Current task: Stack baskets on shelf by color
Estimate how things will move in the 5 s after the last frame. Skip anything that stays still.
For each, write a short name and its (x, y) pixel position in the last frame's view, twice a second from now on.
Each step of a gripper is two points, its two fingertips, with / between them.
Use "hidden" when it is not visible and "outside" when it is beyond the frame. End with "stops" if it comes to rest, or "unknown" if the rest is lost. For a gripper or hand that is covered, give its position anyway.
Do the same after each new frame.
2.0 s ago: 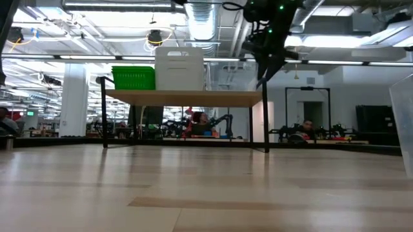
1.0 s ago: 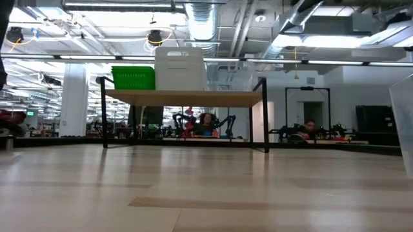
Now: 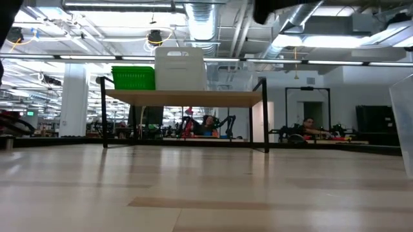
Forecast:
clear plastic basket: (407, 126) (407, 126) (381, 117) (351, 124) (345, 126) stops
robot's left gripper: outside outside (360, 130)/(380, 127) (273, 82)/(276, 83) outside outside (385, 37)/outside (347, 112)/(377, 111) (362, 136)/(363, 136) (395, 67)/(395, 67) (393, 65)/(393, 65)
robot's right gripper: outside outside outside outside outside outside/(340, 1) outside/(345, 2) outside/(348, 1) stops

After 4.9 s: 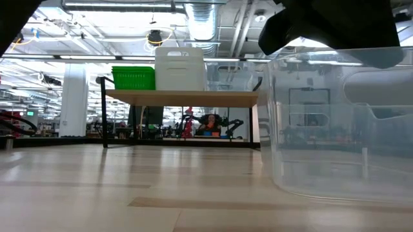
clear plastic basket: (347, 124) (347, 124) (347, 124) (336, 107) (317, 80) (297, 52) hidden hidden hidden hidden (236, 21)
robot's left gripper: (393, 65)/(393, 65) (406, 56)/(412, 53) outside outside (402, 186)/(409, 187) (398, 43)/(398, 42) outside outside outside outside (255, 17)/(255, 17)
robot's right gripper: outside/(349, 0) outside/(348, 0) outside/(348, 0) outside/(348, 0) outside outside outside outside outside/(348, 5) outside/(347, 7) (330, 1)/(336, 9)

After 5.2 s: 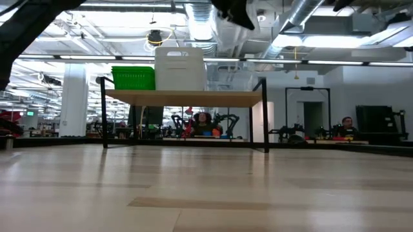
clear plastic basket: (236, 21) (232, 40) (228, 55) (227, 55) (228, 56) (228, 61) (229, 67) (230, 71) stops
robot's left gripper: (255, 28)/(255, 28) (249, 52)/(249, 52) (244, 57)/(244, 57) (243, 54)/(243, 54) (244, 54)/(245, 53) (244, 54)/(245, 53) (240, 54)/(242, 56) (243, 38)/(247, 40) (242, 20)/(249, 18) (239, 1)/outside outside
robot's right gripper: (328, 4)/(334, 11) (325, 7)/(332, 14) (325, 7)/(332, 14) (325, 7)/(332, 14) (325, 8)/(333, 14) (326, 7)/(333, 14) (326, 7)/(333, 14) (329, 9)/(336, 15) (331, 10)/(337, 16) (332, 9)/(338, 16) (340, 36)/(346, 40)

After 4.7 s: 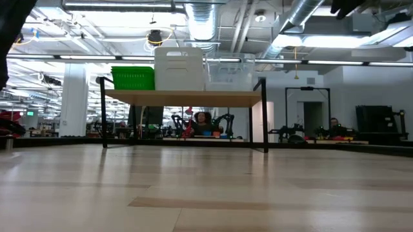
frosted plastic basket: hidden hidden hidden hidden (281, 128) (277, 129) (271, 129) (270, 129) (268, 127) (265, 125) (268, 114)
robot's left gripper: outside outside outside outside outside outside outside outside outside (275, 57)/(276, 36) (254, 143)/(251, 145)
robot's right gripper: (333, 15)/(339, 21) (361, 52)/(366, 55) outside outside (297, 117)/(309, 126) outside/(248, 21) outside outside outside stops

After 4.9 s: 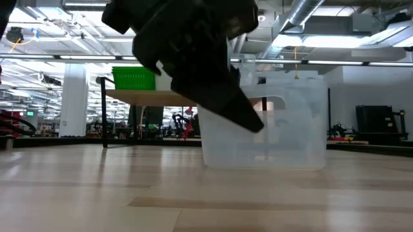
frosted plastic basket: (263, 124) (286, 74) (290, 33) (266, 10) (255, 16) (244, 22) (234, 31) (228, 51) (228, 59) (228, 67) (228, 69)
robot's left gripper: (259, 133)/(257, 132) (245, 148)/(245, 148) (279, 9)/(279, 9) outside outside outside (233, 50)/(233, 50) (225, 60)/(225, 60) (222, 58)/(222, 60) (223, 46)/(223, 47) (222, 33)/(222, 33)

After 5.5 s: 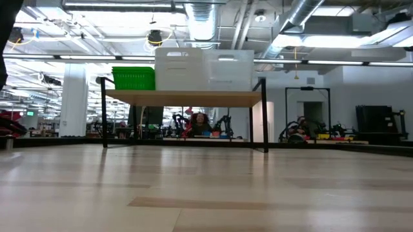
robot's left gripper: outside (225, 17)/(225, 14) (219, 14)/(221, 10) (212, 19)/(214, 18) (207, 24)/(209, 23) (224, 18)/(228, 17) (231, 52)/(234, 53) (229, 44)/(229, 44) (223, 53)/(223, 53) outside outside
robot's right gripper: outside (275, 19)/(284, 27) (250, 15)/(256, 19) (240, 49)/(245, 52) (238, 60)/(243, 63) (239, 23)/(243, 26) (259, 8)/(263, 11) (259, 11)/(263, 13) (259, 12)/(263, 14) (260, 16)/(264, 18) outside

